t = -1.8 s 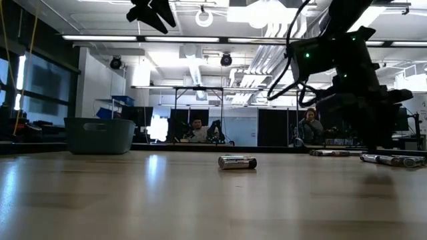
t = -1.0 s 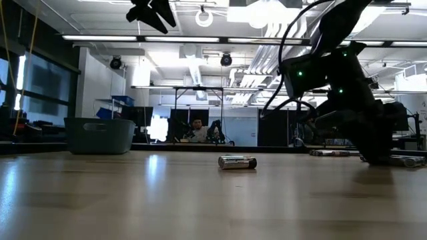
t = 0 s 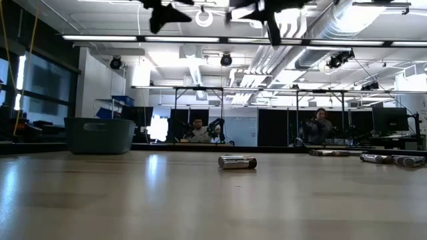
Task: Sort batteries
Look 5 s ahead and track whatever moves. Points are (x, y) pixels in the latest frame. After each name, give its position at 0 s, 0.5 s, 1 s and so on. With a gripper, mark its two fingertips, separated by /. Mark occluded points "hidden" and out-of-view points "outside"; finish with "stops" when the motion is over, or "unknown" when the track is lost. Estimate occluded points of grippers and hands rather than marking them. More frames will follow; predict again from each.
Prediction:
robot's left gripper: (192, 20)/(195, 5) outside outside outside (139, 70)/(141, 70) (98, 121)/(100, 120) (91, 146)/(93, 146) (89, 146)/(93, 148) (108, 111)/(114, 111) (130, 71)/(136, 67) (138, 65)/(144, 61)
robot's right gripper: (228, 6)/(228, 8) outside outside outside outside outside outside outside outside/(235, 8) (341, 78)/(359, 81) (383, 139)/(394, 137)

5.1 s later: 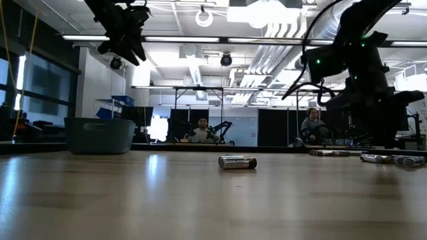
silver AA battery: (382, 159) (382, 159) (384, 159) (349, 133) (294, 95) hidden (207, 2) hidden (135, 71) hidden hidden
silver AA battery: (371, 159) (369, 159) (368, 159) (364, 159) (356, 159) (349, 159) stops
silver AA battery: (403, 161) (404, 161) (406, 161) (406, 161) (398, 160) (387, 160) (378, 159) stops
silver AA battery: (414, 162) (414, 162) (415, 162) (415, 162) (409, 162) (399, 161) (397, 161) stops
robot's left gripper: (138, 65)/(144, 61) (138, 65)/(144, 61) (138, 66)/(144, 61) (139, 65)/(144, 61) (173, 41)/(176, 33) (209, 12)/outside outside outside (179, 45)/(179, 43) (102, 114)/(103, 113) (90, 137)/(93, 136)
robot's right gripper: (381, 144)/(390, 143) (372, 149)/(379, 148) (376, 162)/(383, 160) (359, 146)/(360, 146) (249, 27)/(249, 28) outside outside outside outside/(216, 2) outside/(216, 8) outside

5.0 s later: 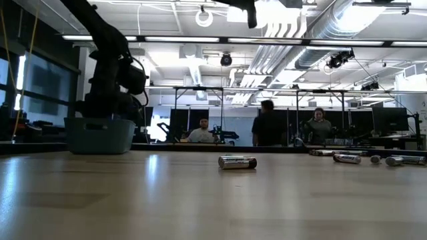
robot's left gripper: (90, 137)/(93, 136) (87, 133)/(95, 132) (110, 82)/(118, 78) (120, 20)/(122, 12) (152, 28)/(146, 18) outside outside outside outside outside outside
robot's right gripper: outside outside/(238, 3) (249, 34)/(256, 46) (216, 28)/(221, 42) outside outside outside outside outside stops

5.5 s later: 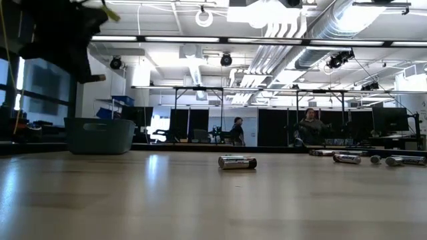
black and copper battery: (93, 79) (93, 107) hidden hidden hidden hidden hidden hidden hidden hidden hidden
robot's left gripper: (86, 83)/(88, 82) (87, 115)/(89, 115) (91, 138)/(93, 138) (93, 147)/(95, 147) (89, 140)/(100, 140) (116, 76)/(124, 70) (31, 49)/(30, 40) outside outside outside outside

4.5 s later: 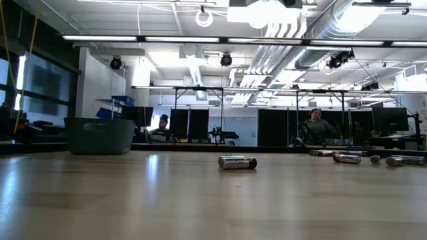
black and copper battery: hidden hidden hidden hidden (41, 4) (63, 39) (99, 98) hidden hidden hidden hidden
silver AA battery: hidden hidden hidden hidden hidden hidden (35, 164) (82, 162) (128, 159) (159, 158) (187, 156)
silver AA battery: hidden hidden hidden hidden hidden hidden (59, 163) (101, 161) (145, 159) (176, 158) (203, 156)
robot's left gripper: outside outside outside outside outside (101, 65)/(103, 64) (104, 108)/(105, 108) (115, 131)/(115, 131) (120, 89)/(120, 89) (28, 62)/(28, 62) outside

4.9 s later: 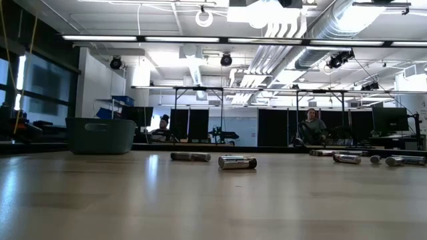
black and copper battery: hidden hidden hidden hidden (66, 91) (131, 71) (107, 102) hidden hidden hidden hidden
silver AA battery: (183, 157) (204, 155) (219, 154) (231, 153) (239, 152) (246, 152) (250, 151) (251, 151) (251, 151) (248, 151) (247, 151)
silver AA battery: (199, 157) (222, 155) (237, 155) (251, 153) (262, 152) (269, 152) (274, 152) (277, 152) stops
robot's left gripper: outside outside outside outside (96, 89)/(96, 86) (140, 65)/(141, 64) (103, 113)/(104, 113) (100, 137)/(101, 138) (96, 146)/(98, 146) (94, 146)/(98, 146) (97, 119)/(104, 119)

